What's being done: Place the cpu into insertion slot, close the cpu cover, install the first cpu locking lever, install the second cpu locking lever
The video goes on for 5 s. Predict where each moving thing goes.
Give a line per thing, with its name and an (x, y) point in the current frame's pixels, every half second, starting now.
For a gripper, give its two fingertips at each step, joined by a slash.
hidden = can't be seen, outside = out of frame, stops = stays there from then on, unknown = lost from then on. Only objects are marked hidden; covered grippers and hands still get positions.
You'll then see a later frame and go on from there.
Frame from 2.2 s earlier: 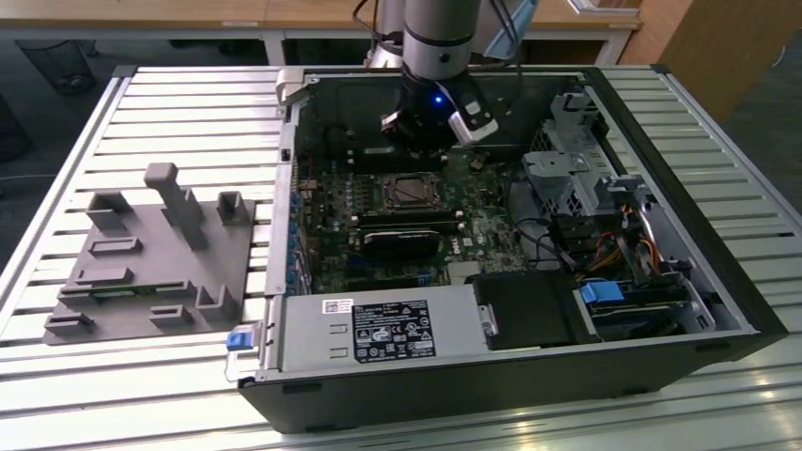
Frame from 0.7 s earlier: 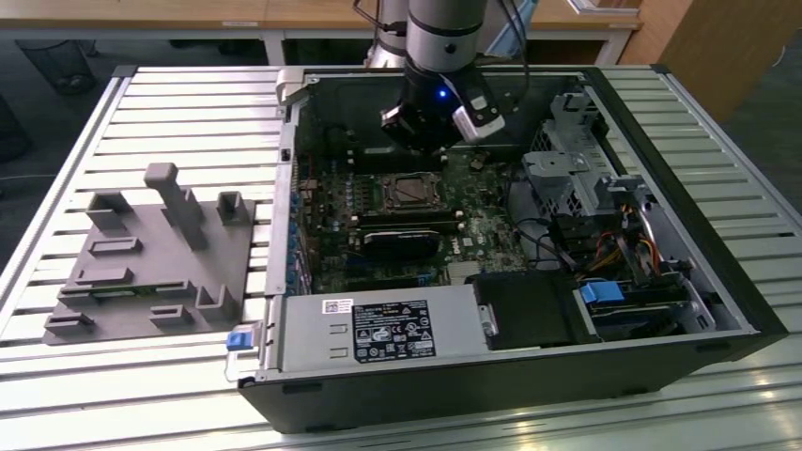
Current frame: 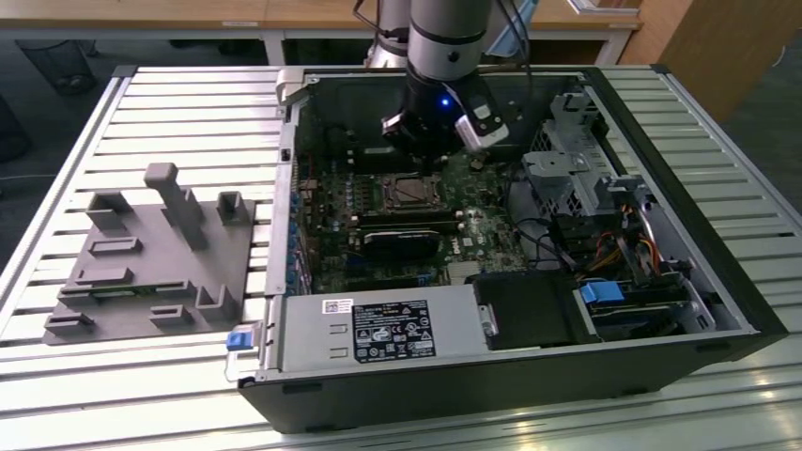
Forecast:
gripper: (424, 179)/(424, 180) (425, 185)/(425, 185) (426, 188)/(425, 188) (427, 191)/(426, 191) (427, 195)/(427, 195) (428, 197)/(427, 197) (429, 201)/(428, 201) (426, 203)/(425, 203) (420, 201)/(420, 201) stops

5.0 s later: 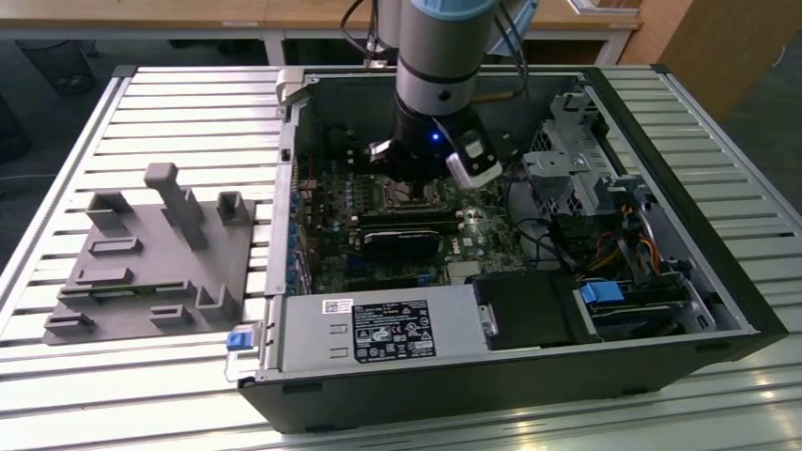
gripper: (416, 200)/(415, 200) (414, 201)/(413, 201) (411, 202)/(410, 202) (410, 203)/(409, 203) (409, 204)/(409, 204) (408, 203)/(408, 203) (407, 204)/(407, 204) (406, 205)/(405, 205) (403, 206)/(402, 206) stops

